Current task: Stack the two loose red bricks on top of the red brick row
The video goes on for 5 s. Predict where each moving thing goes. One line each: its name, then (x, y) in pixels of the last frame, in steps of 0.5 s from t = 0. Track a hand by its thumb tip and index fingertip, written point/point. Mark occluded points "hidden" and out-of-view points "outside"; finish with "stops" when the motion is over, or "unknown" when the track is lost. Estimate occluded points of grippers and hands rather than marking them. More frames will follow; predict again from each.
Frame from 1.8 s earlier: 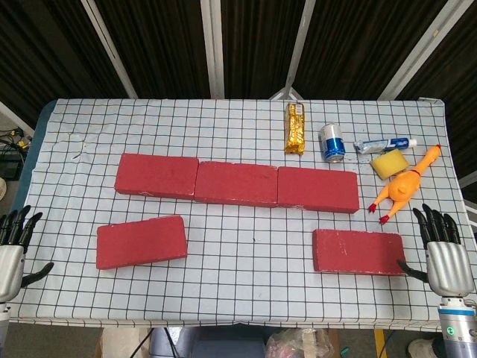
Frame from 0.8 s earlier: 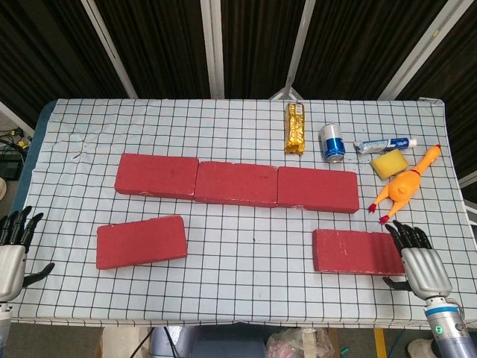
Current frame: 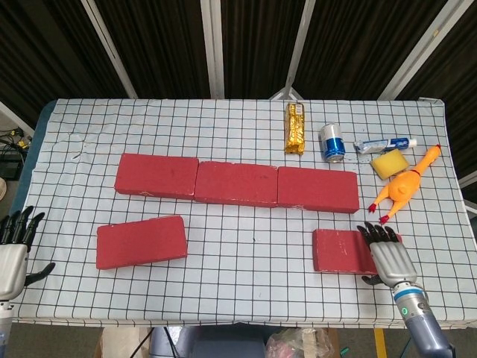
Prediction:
scuffed red brick: (359, 252) (359, 252) (359, 250) (360, 239) (346, 217) (303, 189) (288, 179) (288, 176) (290, 180) stops
right robot hand: (362, 277)/(357, 226) (359, 275)/(353, 225) (357, 273)/(351, 223) (357, 263)/(352, 214) (343, 240)/(338, 192) (302, 210)/(294, 163) (285, 199)/(280, 154) (285, 196)/(280, 151) (287, 198)/(282, 154) stops

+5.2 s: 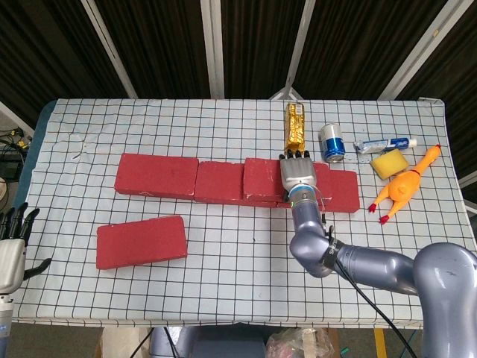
red brick: (142, 242) (142, 242) (142, 242) (142, 242) (142, 242) (142, 242) (142, 242) (141, 242) (141, 237) (148, 211) (159, 182)
left robot hand: (51, 259)/(39, 209) (50, 259)/(39, 209) (53, 258)/(42, 208) (70, 259)/(58, 207) (98, 261)/(96, 208) (128, 263)/(136, 212) (133, 269)/(142, 219) (135, 268)/(143, 219) (135, 260)/(143, 214) (140, 235)/(151, 187) (150, 204)/(166, 157)
right robot hand: (285, 200)/(280, 155) (287, 199)/(283, 152) (305, 193)/(303, 137) (380, 228)/(390, 170) (411, 266)/(427, 210) (402, 275)/(417, 220) stops

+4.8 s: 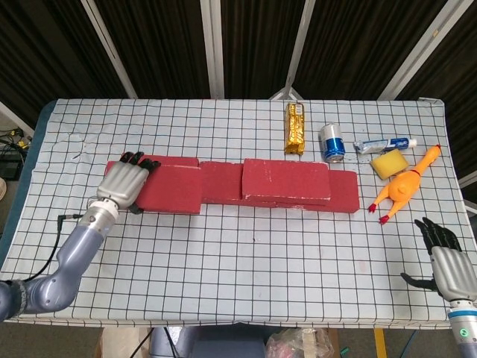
red brick: (153, 188) (169, 172) (183, 168) (190, 171) (194, 172) (197, 173) stops
left robot hand: (142, 211)/(160, 163) (160, 193)/(176, 148) (174, 188)/(190, 145) (182, 190)/(198, 148) (186, 191)/(201, 149) (189, 191)/(203, 150) stops
right robot hand: (401, 274)/(415, 220) (401, 273)/(415, 220) (402, 273)/(416, 220) (404, 273)/(418, 220) (404, 272)/(420, 219) (403, 272)/(419, 219) (403, 272)/(419, 219) (405, 272)/(422, 219) stops

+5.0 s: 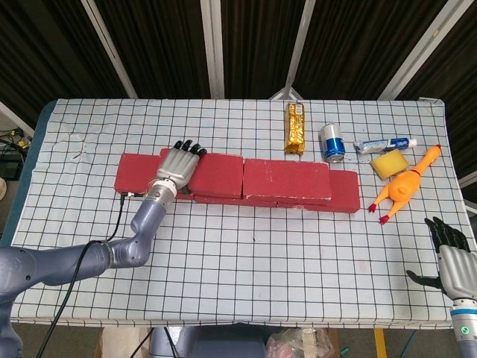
left robot hand: (191, 192)/(206, 151) (191, 191)/(207, 147) (183, 189)/(199, 144) (146, 189)/(159, 144) (134, 202)/(147, 162) (138, 207)/(152, 169) (143, 208)/(156, 170) (146, 208)/(160, 170) (149, 209)/(163, 171) (137, 205)/(150, 166) (106, 217)/(114, 173)

